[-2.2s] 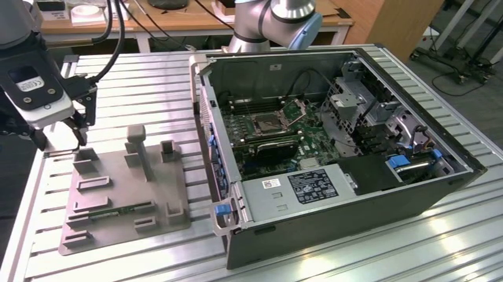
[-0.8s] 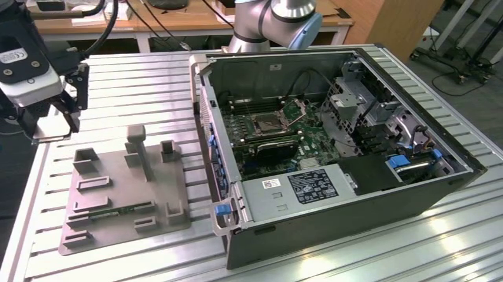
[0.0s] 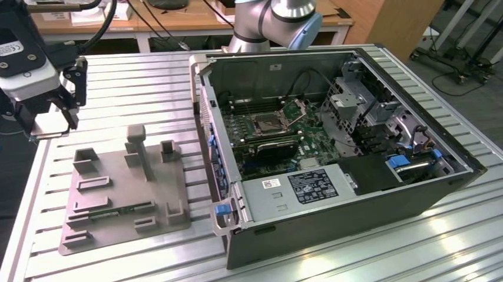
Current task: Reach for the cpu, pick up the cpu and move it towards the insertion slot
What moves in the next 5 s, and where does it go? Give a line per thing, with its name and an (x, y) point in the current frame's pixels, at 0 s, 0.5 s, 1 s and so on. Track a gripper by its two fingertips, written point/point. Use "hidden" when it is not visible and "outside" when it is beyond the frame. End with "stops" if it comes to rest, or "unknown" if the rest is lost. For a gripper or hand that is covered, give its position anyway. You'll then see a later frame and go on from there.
square silver CPU: (49, 125) (53, 125) (57, 125) (63, 124) (69, 123) (76, 122) (82, 121) (85, 120) (87, 119) (91, 118) (99, 117)
gripper: (104, 160)/(72, 165) (107, 160)/(74, 164) (111, 159)/(79, 164) (117, 159)/(84, 163) (122, 158)/(90, 162) (127, 157)/(95, 161) (132, 157)/(101, 161) (136, 156)/(105, 160) (137, 154)/(105, 158) (141, 153)/(110, 157) (147, 152)/(116, 156)

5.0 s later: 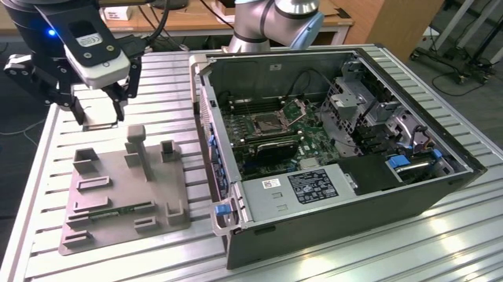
square silver CPU: (99, 117) (101, 116) (103, 116) (106, 116) (108, 115) (110, 115) (114, 115) (116, 114) (119, 114) stops
gripper: (147, 152)/(116, 156) (150, 152)/(120, 156) (150, 152)/(120, 156) (152, 152)/(121, 156) (154, 151)/(123, 155) (156, 151)/(126, 155) (159, 151)/(129, 154) (162, 150)/(132, 154) (163, 150)/(134, 154) stops

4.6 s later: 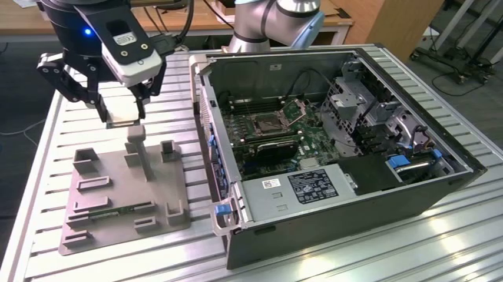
square silver CPU: (122, 114) (122, 113) (123, 113) (124, 112) (127, 112) (130, 112) (132, 111) (135, 111) (138, 111) (140, 111) (143, 110)
gripper: (167, 150)/(137, 153) (167, 149)/(138, 152) (168, 148)/(138, 152) (169, 148)/(139, 152) (171, 148)/(142, 151) (174, 147)/(145, 151) (176, 147)/(147, 151) (178, 147)/(149, 150) (181, 146)/(152, 150) (183, 146)/(154, 150) (186, 146)/(157, 149)

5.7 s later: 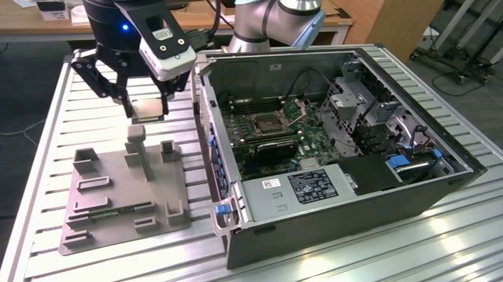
square silver CPU: (147, 110) (148, 110) (150, 110) (151, 110) (154, 109) (155, 109) (157, 109) (157, 109) (158, 108) (160, 108) (163, 108)
gripper: (188, 146)/(159, 149) (189, 145)/(161, 149) (190, 145)/(162, 149) (192, 145)/(164, 148) (193, 145)/(165, 148) (195, 145)/(167, 148) (196, 144)/(168, 148) (197, 144)/(169, 148) stops

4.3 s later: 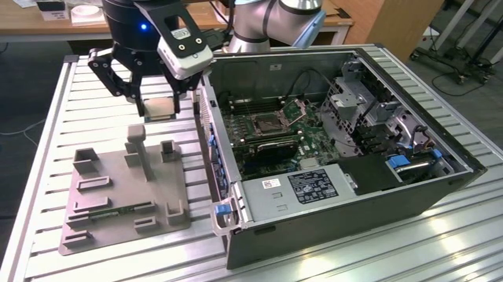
square silver CPU: (159, 108) (162, 108) (165, 108) (169, 108) (172, 107) (176, 107) (179, 107) (183, 107) (187, 107) (191, 107) (195, 107)
gripper: (198, 144)/(170, 148) (199, 144)/(171, 147) (201, 144)/(174, 147) (206, 143)/(178, 147) (210, 143)/(183, 146) (213, 143)/(186, 146) (216, 142)/(189, 146) (219, 142)/(193, 145) (223, 142)/(197, 145) (226, 142)/(200, 145) (229, 142)/(203, 145)

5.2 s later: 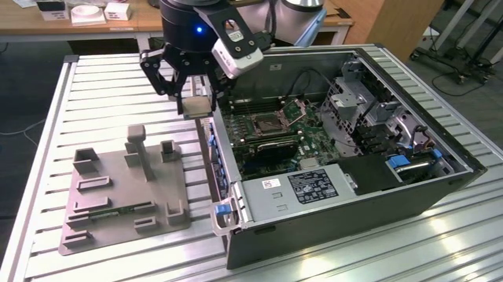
square silver CPU: (196, 107) (200, 107) (204, 106) (207, 106) (208, 106) (211, 106) (212, 105) (214, 105) (219, 105) (223, 104) (227, 104)
gripper: (231, 142)/(205, 145) (234, 141)/(209, 144) (237, 141)/(212, 144) (240, 141)/(215, 144) (241, 141)/(216, 144) (243, 140)/(218, 144) (244, 140)/(220, 143) (246, 140)/(221, 143) (251, 139)/(226, 143) (255, 139)/(230, 142) (258, 139)/(234, 142)

